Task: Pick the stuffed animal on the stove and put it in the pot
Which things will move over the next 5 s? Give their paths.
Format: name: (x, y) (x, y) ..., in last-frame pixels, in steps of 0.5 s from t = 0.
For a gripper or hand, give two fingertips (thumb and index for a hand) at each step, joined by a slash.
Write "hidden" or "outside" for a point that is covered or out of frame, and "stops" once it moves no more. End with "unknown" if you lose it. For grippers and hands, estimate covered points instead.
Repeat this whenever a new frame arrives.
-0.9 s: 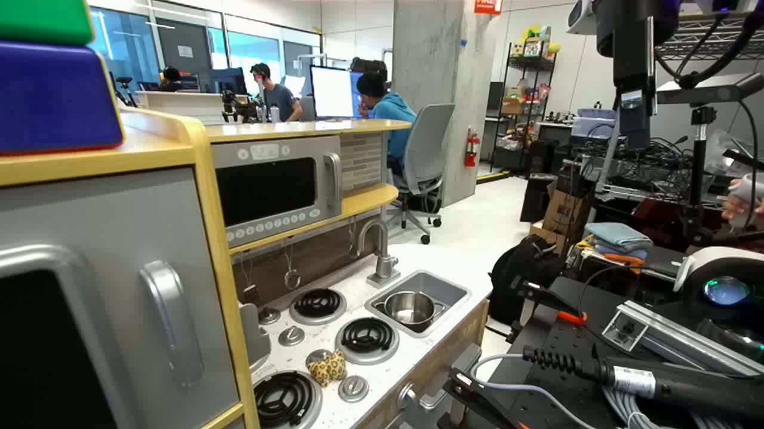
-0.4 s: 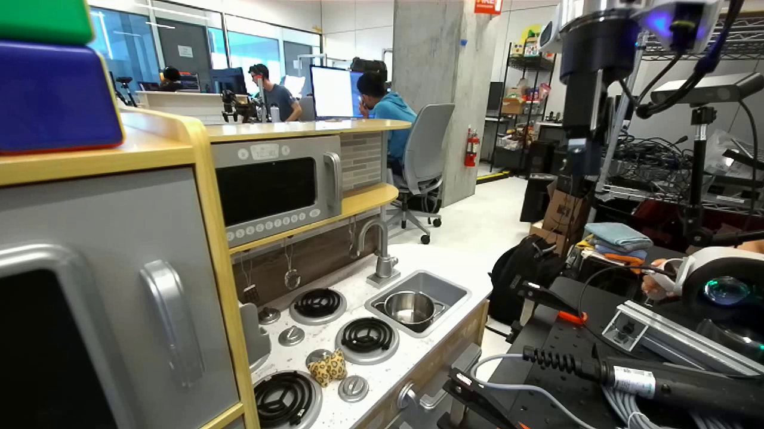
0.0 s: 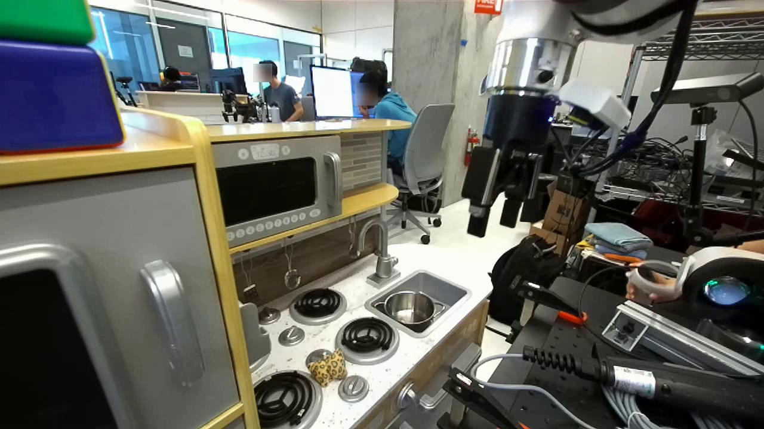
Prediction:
human hand: (646, 269)/(628, 276) (745, 175)/(749, 189) (743, 192)/(747, 204) (716, 219)/(712, 228) (690, 247)/(677, 253) (647, 279)/(629, 288) (645, 296)/(628, 302) outside outside outside outside
gripper: (509, 225)/(480, 233) (492, 245)/(463, 259) (512, 215)/(513, 233) (507, 212)/(519, 233) (506, 234)/(522, 258) (415, 270)/(418, 306) (368, 294)/(364, 335) (360, 314)/(355, 355) (352, 331)/(344, 374) (344, 337)/(335, 380) (339, 362)/(334, 391)

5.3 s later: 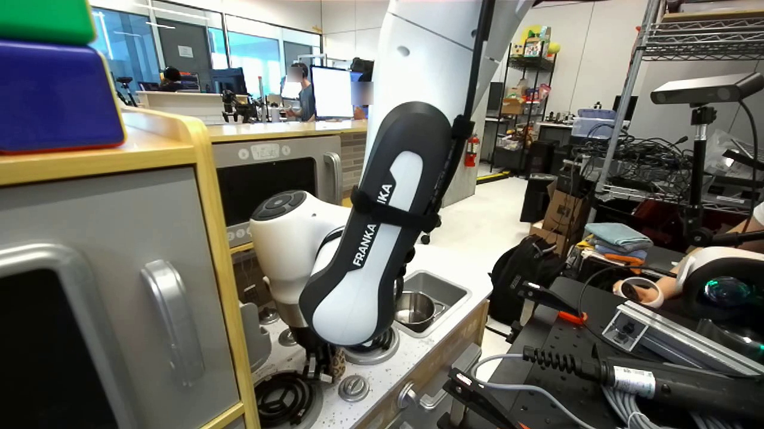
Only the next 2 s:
leopard-print stuffed animal: (328, 362) (358, 338) (387, 313) (408, 301) (410, 315)
human hand: (642, 285)/(623, 290) (649, 289)/(631, 294) (656, 293)/(639, 299) (673, 280)/(657, 286) (711, 232)/(695, 239)
gripper: (333, 365)/(330, 380) (348, 313)/(346, 317) (400, 292)/(398, 295) (415, 299)/(412, 302) (421, 286)/(406, 298)

